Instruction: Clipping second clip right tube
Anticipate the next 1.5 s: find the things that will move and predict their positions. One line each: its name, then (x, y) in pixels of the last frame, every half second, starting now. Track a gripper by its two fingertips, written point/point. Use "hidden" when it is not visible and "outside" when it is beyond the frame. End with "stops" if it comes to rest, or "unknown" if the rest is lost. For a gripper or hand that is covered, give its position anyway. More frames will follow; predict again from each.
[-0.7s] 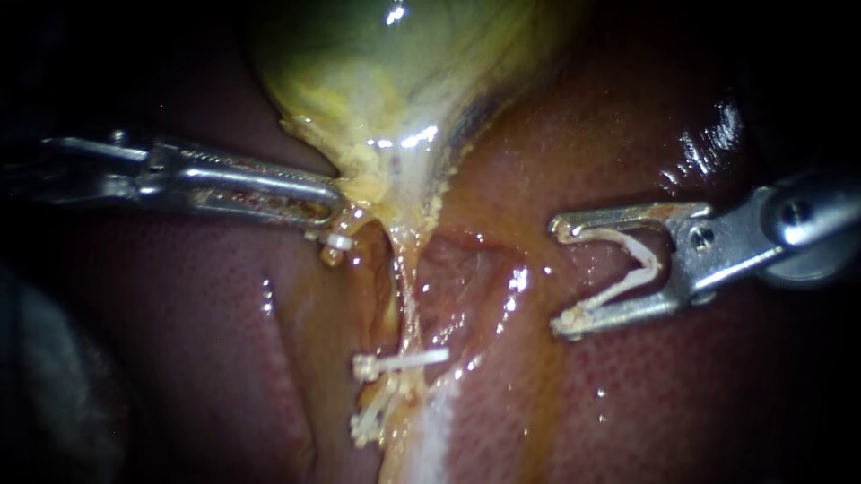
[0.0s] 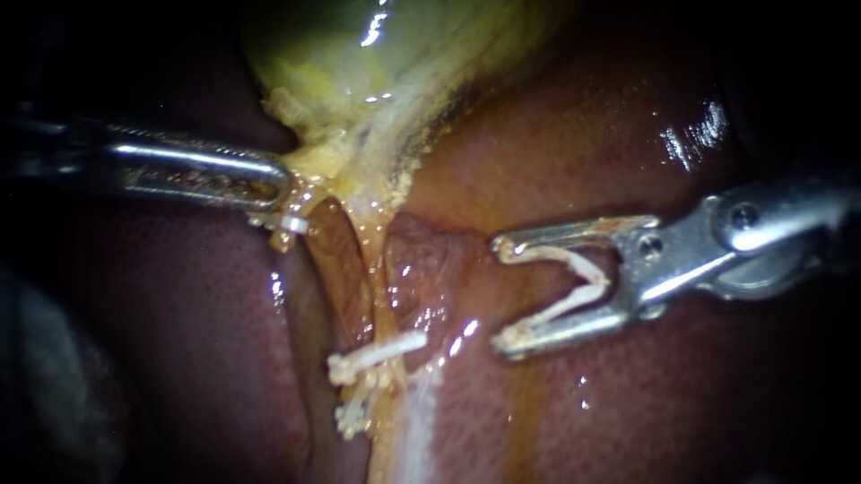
white surgical clip: (554, 290) (439, 305) (411, 341) (384, 377)
right gripper: (495, 246)/(495, 346) (393, 265)/(373, 351) (357, 306)/(345, 391) (322, 348)/(316, 432)

